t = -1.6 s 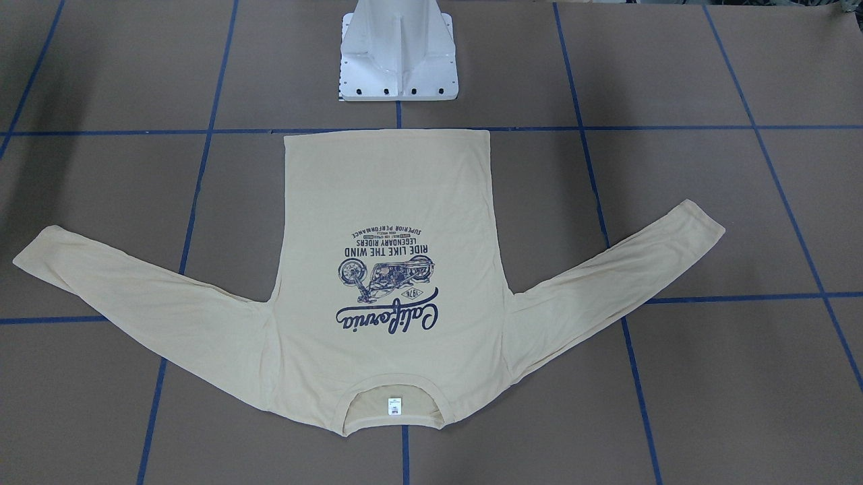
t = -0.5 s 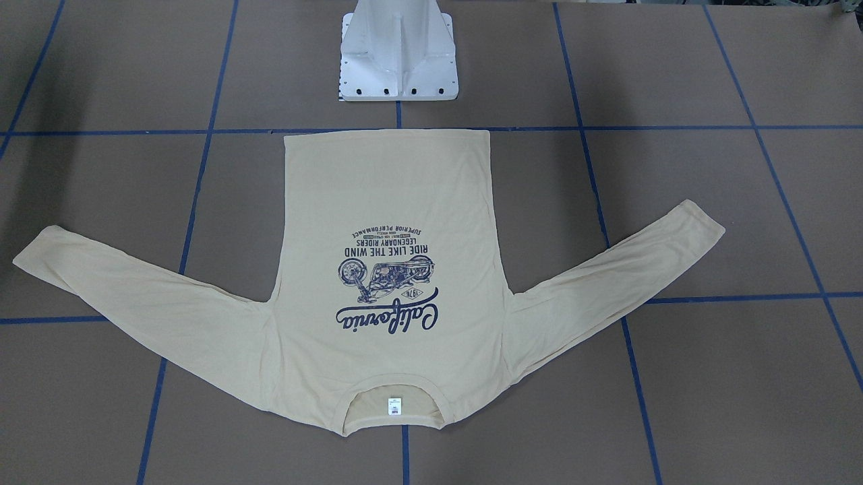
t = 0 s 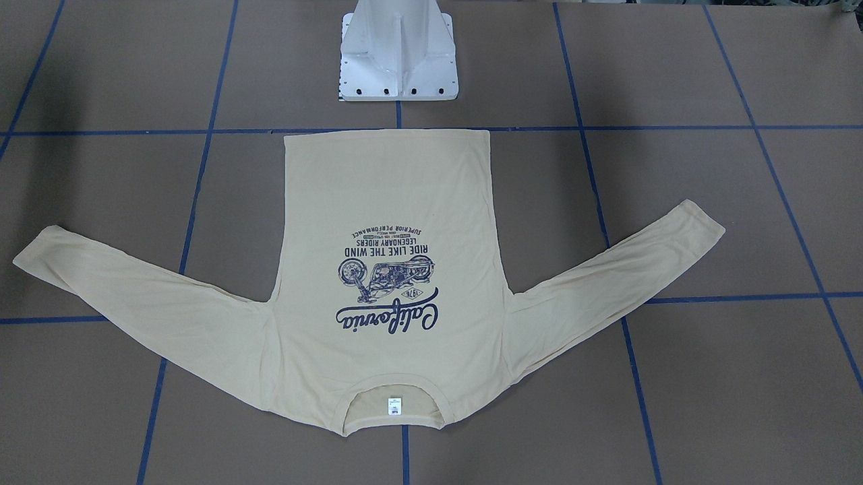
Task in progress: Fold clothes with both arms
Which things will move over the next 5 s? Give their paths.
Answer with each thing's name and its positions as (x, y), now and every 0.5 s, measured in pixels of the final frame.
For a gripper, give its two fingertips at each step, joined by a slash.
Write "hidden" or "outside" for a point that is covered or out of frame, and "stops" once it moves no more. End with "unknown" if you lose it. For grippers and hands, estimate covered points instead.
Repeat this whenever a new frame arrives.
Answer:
robot's right gripper: outside outside outside outside outside (18, 245)/outside (30, 253)/outside (39, 256)/(3, 261) (42, 264)/(13, 268) (30, 264)/(29, 264) (40, 257)/(39, 257)

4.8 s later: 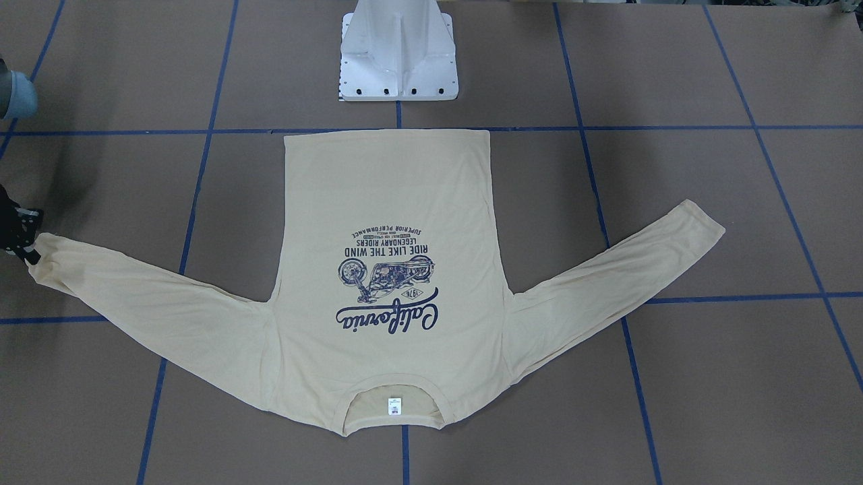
cream long-sleeved printed shirt: (383, 286) (392, 286) (402, 287) (410, 287) stops
robot's left gripper: outside outside outside outside outside outside outside outside/(849, 193) (815, 237)/(758, 215) (780, 238)/(730, 221) (754, 239)/(720, 232)
robot's right gripper: (36, 262)/(35, 262) (60, 247)/(59, 247) (220, 271)/(219, 271) (346, 301)/(345, 301) (447, 301)/(446, 301) (500, 299)/(489, 294) (540, 289)/(481, 269) (438, 288)/(375, 272) (251, 237)/(183, 236) (84, 192)/(12, 200) outside

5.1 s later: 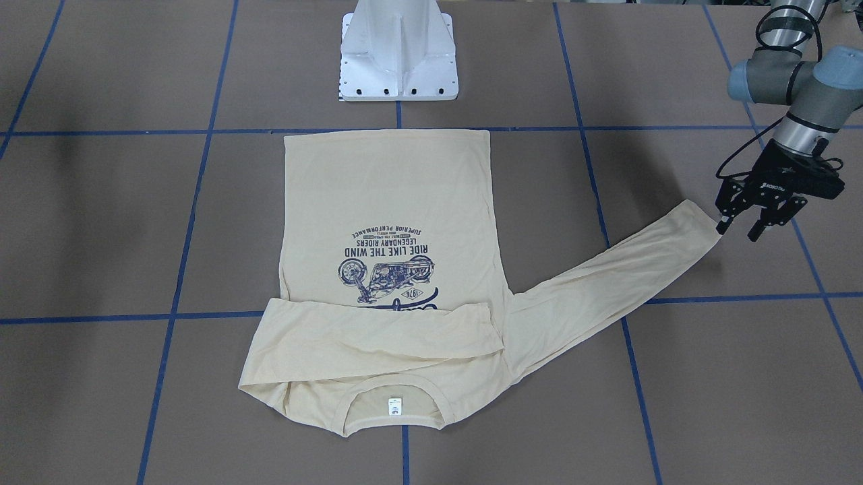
cream long-sleeved printed shirt: (415, 287) (415, 287) (415, 287) (415, 287) (415, 287) (415, 287) (414, 287) (413, 287) (407, 287) (400, 286) (393, 286)
robot's left gripper: (750, 239)/(719, 232) (736, 237)/(712, 233) (734, 236)/(710, 232) (730, 235)/(708, 231) (730, 235)/(710, 232) (720, 234)/(712, 232) (715, 226)/(715, 226) (690, 221)/(690, 221) (618, 241)/(618, 241) (512, 244)/(512, 244) (384, 276)/(383, 276)

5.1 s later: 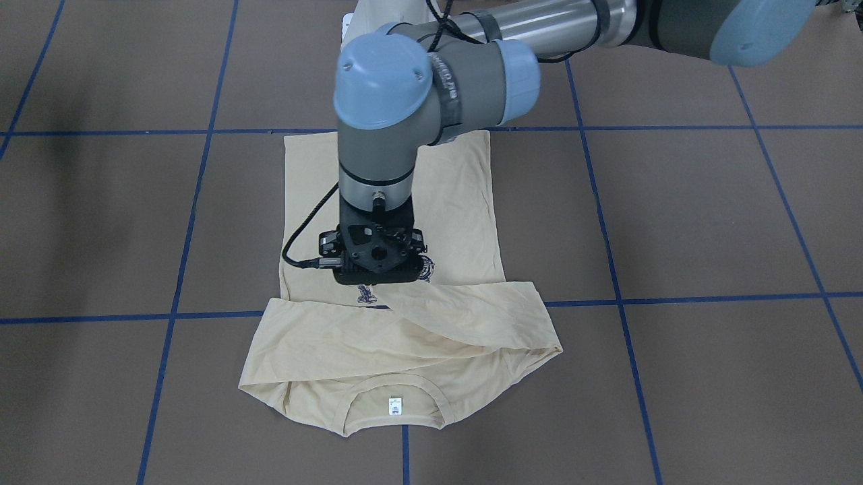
robot's left gripper: (373, 279)/(373, 279) (315, 306)/(315, 306) (314, 295)/(271, 298) (362, 276)/(302, 266) (472, 225)/(421, 205) (535, 184)/(487, 165) (513, 148)/(470, 136) (505, 138)/(469, 131) (500, 141)/(473, 136) (493, 138)/(475, 135) (493, 139)/(477, 137)
robot's right gripper: outside outside outside outside (70, 155)/(12, 163) (187, 134)/(137, 137) (241, 119)/(195, 120) (248, 116)/(202, 117) stops

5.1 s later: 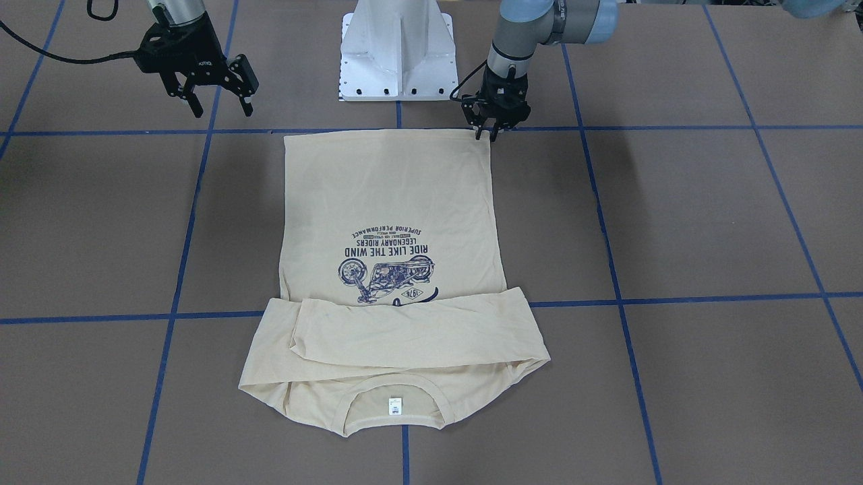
cream long-sleeved printed shirt: (391, 286) (391, 286) (391, 286) (391, 286) (391, 286) (391, 286) (391, 285) (391, 285) (391, 284) (393, 237) (395, 178)
robot's left gripper: (492, 139)/(477, 137) (483, 135)/(482, 135) (482, 133)/(481, 133) (480, 132)/(479, 132) (479, 132)/(479, 132) (479, 132)/(479, 132) (479, 131)/(478, 131) (479, 130)/(478, 130) (478, 127)/(477, 127) (472, 97)/(471, 97) (472, 11)/(471, 10)
robot's right gripper: (249, 116)/(203, 117) (249, 116)/(204, 117) (270, 128)/(227, 128) (294, 136)/(255, 134) (299, 138)/(280, 137) (298, 145)/(278, 144) (299, 147)/(281, 145) (300, 146)/(286, 146) (297, 143)/(294, 143) (298, 118)/(297, 118) (295, 33)/(293, 33)

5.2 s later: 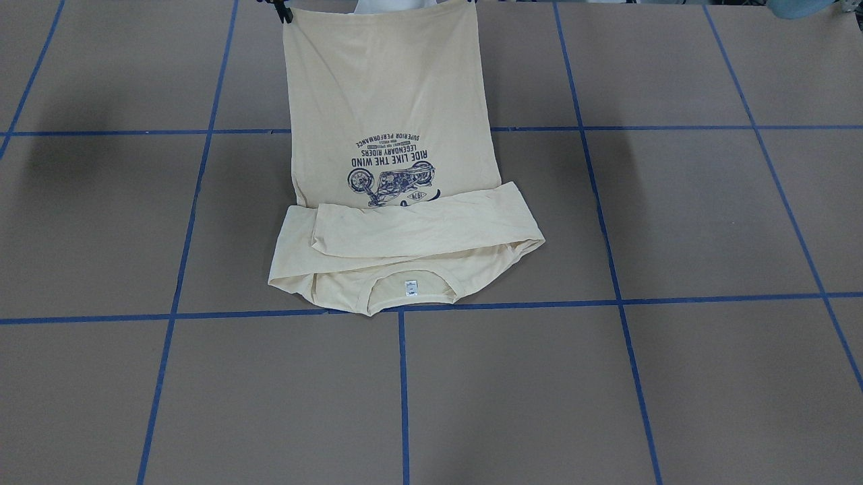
cream long-sleeved printed shirt: (395, 166) (398, 192) (400, 217) (402, 226) (404, 231) stops
robot's left gripper: (472, 2)/(471, 2) (473, 62)/(472, 62) (501, 116)/(500, 116) (515, 154)/(515, 154) (513, 215)/(512, 215) (525, 243)/(524, 243) (539, 255)/(535, 255) (572, 250)/(523, 244) (576, 218)/(528, 209) (538, 182)/(502, 174) (504, 164)/(481, 159)
robot's right gripper: (289, 24)/(288, 24) (305, 91)/(304, 91) (302, 146)/(300, 146) (291, 191)/(289, 191) (296, 245)/(294, 245) (307, 275)/(304, 275) (307, 288)/(283, 282) (312, 279)/(259, 270) (271, 258)/(218, 259) (222, 256)/(169, 261) (218, 257)/(165, 262)

